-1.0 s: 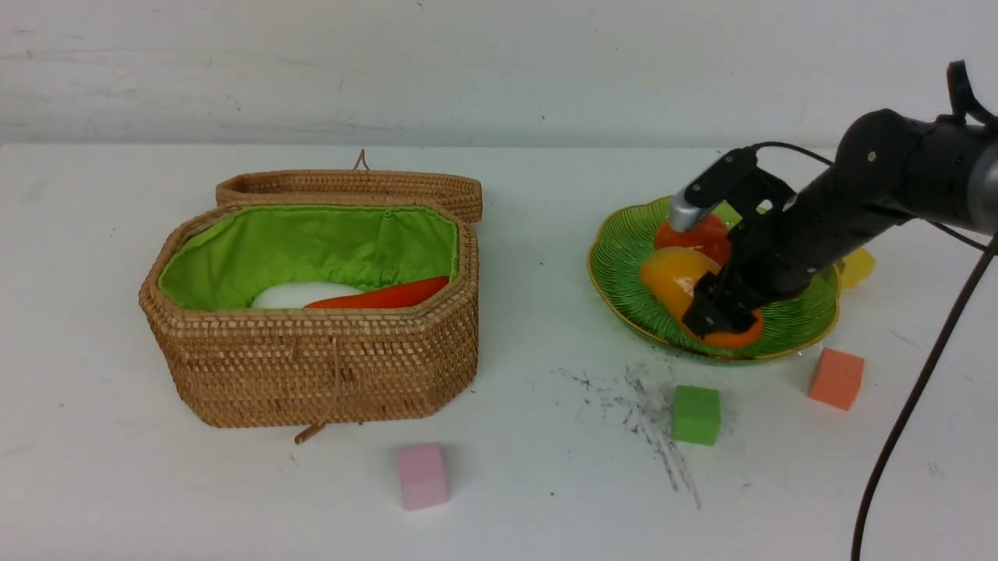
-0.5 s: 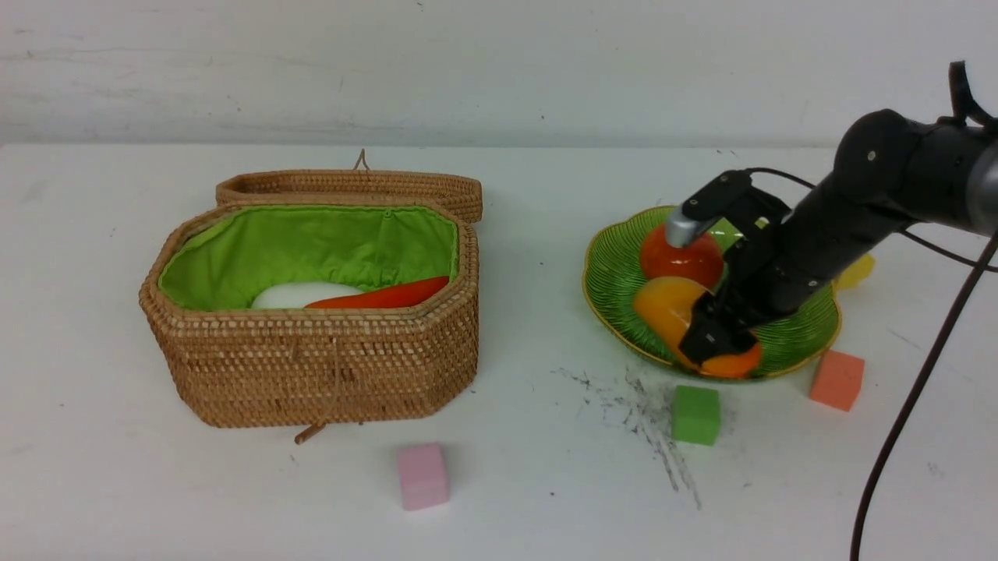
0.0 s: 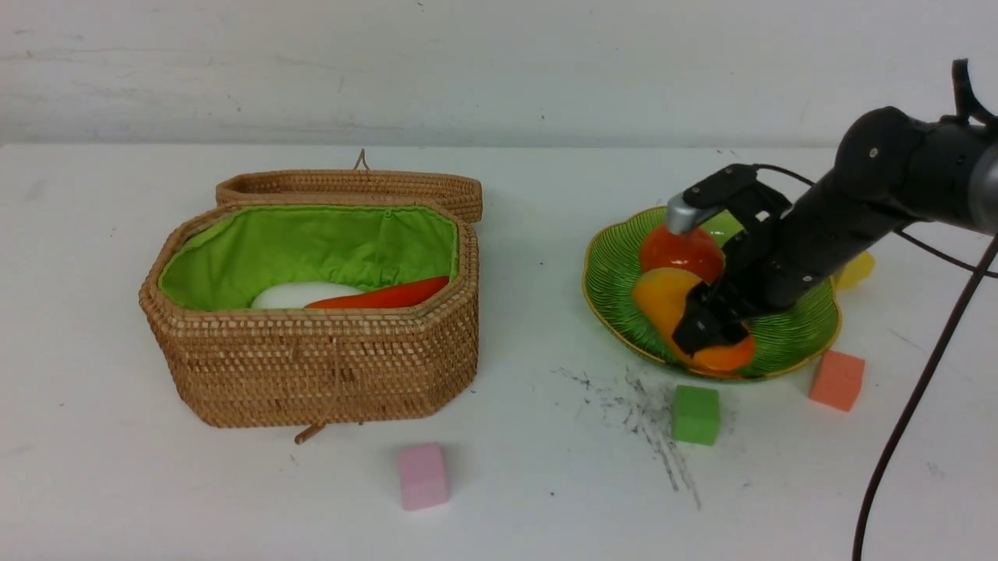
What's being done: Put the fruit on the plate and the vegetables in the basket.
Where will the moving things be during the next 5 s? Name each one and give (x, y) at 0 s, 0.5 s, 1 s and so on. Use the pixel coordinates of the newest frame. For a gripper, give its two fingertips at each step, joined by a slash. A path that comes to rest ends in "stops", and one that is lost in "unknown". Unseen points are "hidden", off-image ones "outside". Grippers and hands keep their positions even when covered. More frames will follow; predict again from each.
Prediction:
orange mango: (692, 319) (698, 304) (705, 321) (706, 326) (706, 326) (708, 326) (720, 309) stops
yellow banana: hidden hidden hidden hidden (588, 374) (622, 254) (618, 268) (631, 294) (647, 304) stops
robot's right gripper: (682, 343)/(719, 313) (720, 235)/(768, 196) outside/(568, 482) outside (556, 403)/(582, 385) (588, 227)/(617, 240) (589, 231)/(615, 247) (590, 222)/(638, 245) (698, 32)/(734, 34) (947, 67)/(947, 67) outside

